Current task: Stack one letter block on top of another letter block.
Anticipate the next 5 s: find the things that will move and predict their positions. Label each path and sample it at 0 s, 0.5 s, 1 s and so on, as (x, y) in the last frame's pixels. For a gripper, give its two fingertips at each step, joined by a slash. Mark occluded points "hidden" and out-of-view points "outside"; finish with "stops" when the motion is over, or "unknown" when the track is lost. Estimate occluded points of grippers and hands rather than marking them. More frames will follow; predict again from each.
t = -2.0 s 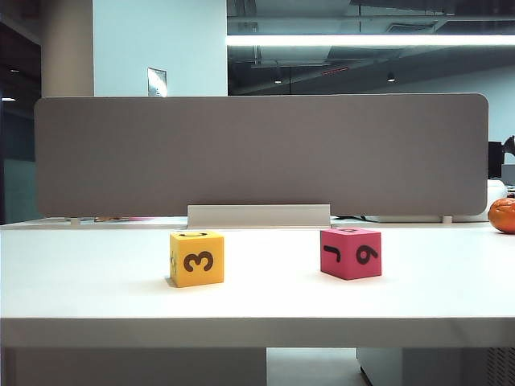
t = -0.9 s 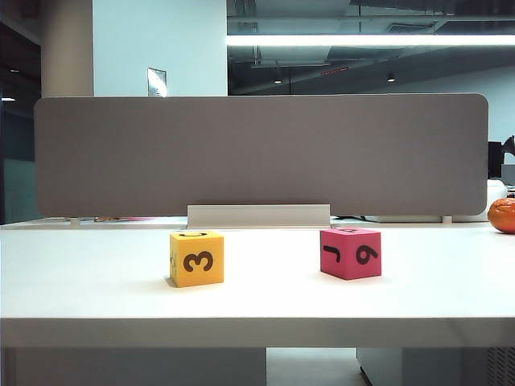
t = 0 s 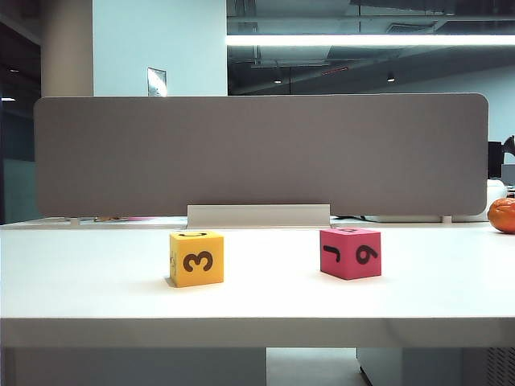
yellow letter block: (196, 259) (196, 259) (196, 259) (196, 259) (196, 259) (198, 259) (201, 260) (232, 222) (272, 200) (309, 201) (346, 202)
robot's left gripper: outside outside outside (61, 95)/(61, 95) (142, 172)/(160, 166) (177, 207)/(212, 201) (186, 258)/(216, 270) (204, 252)/(217, 256) (279, 154)/(295, 153) (318, 158)/(336, 156) (340, 202)/(359, 201)

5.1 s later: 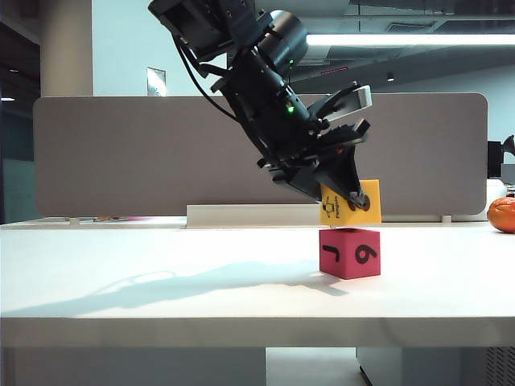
robot's left gripper: (342, 205)/(362, 204) (343, 212)/(362, 212) (328, 212)/(372, 213) (323, 169)/(366, 165) (293, 72)/(303, 70) (160, 75)/(160, 75) (94, 86)/(94, 86) (43, 50)/(43, 50) (8, 55)/(8, 55) (5, 139)/(6, 138) outside

